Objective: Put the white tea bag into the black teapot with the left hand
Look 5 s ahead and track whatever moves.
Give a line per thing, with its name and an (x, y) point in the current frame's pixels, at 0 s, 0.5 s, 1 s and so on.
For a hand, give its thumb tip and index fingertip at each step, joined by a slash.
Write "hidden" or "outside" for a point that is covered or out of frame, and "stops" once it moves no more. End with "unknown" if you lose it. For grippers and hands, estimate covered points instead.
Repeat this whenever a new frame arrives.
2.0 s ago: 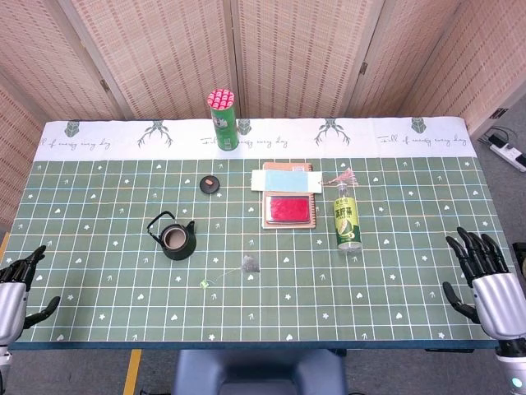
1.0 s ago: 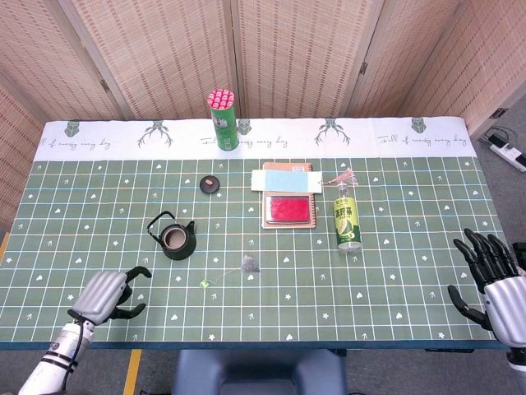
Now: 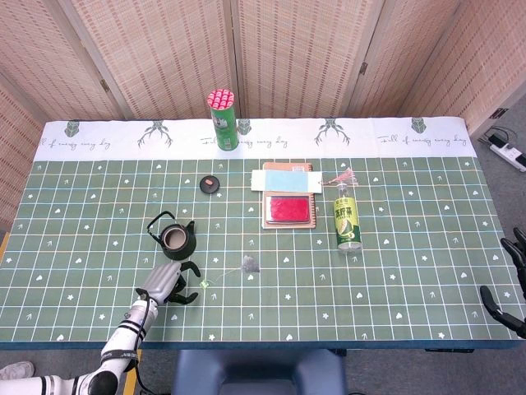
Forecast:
white tea bag: (250, 264) (250, 264) (250, 264) (250, 264) (250, 264) (250, 264) (250, 264) (238, 267) (217, 261) (201, 242) (178, 232)
left robot hand: (197, 294)/(199, 276) (203, 294)/(206, 278) (207, 293)/(209, 279) (206, 290)/(207, 281) (204, 289)/(203, 282) (201, 287)/(201, 281) (196, 280)/(195, 275) (187, 263)/(186, 258) (182, 245)/(184, 238) (180, 227)/(182, 220) (172, 213)/(172, 206)
right robot hand: (482, 286)/(502, 239) (494, 286)/(516, 241) (498, 286)/(523, 241) (498, 285)/(523, 241) (499, 285)/(523, 241) (497, 285)/(521, 241) (494, 285)/(516, 241) (487, 284)/(509, 236) (484, 281)/(505, 234) (482, 277)/(501, 229) (483, 275)/(503, 226)

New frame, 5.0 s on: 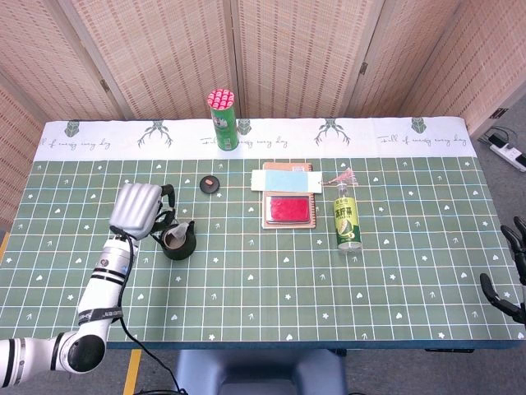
left robot hand: (172, 213)/(172, 206) (160, 216)/(159, 210) (148, 221)/(147, 216) (145, 241)/(145, 236) (155, 262)/(155, 257) (164, 272)/(163, 267) (156, 279)/(157, 256) (163, 290)/(155, 244) (176, 275)/(167, 239) (193, 274)/(178, 244) (186, 271)/(182, 242)
right robot hand: (483, 275)/(503, 226) (482, 276)/(501, 227) (479, 274)/(498, 227) (473, 277)/(490, 230) (468, 282)/(483, 235) stops

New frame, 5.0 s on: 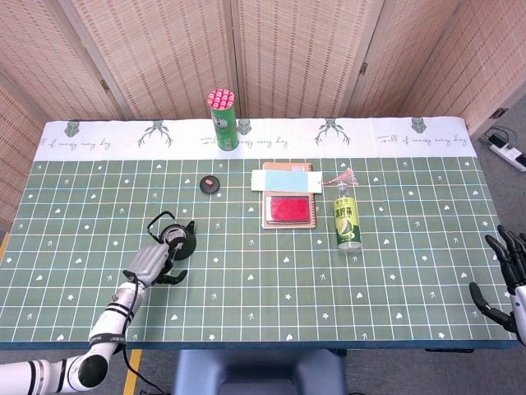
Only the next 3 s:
left robot hand: (186, 271)/(182, 242) (180, 267)/(182, 239) (178, 268)/(180, 240) (176, 267)/(178, 240) (179, 262)/(181, 235) (145, 246)/(145, 210) (60, 286)/(47, 247)
right robot hand: (472, 283)/(487, 236) (470, 279)/(484, 232) (469, 277)/(483, 230) (467, 276)/(481, 229) (466, 277)/(479, 230) (465, 281)/(478, 234) (454, 279)/(462, 233)

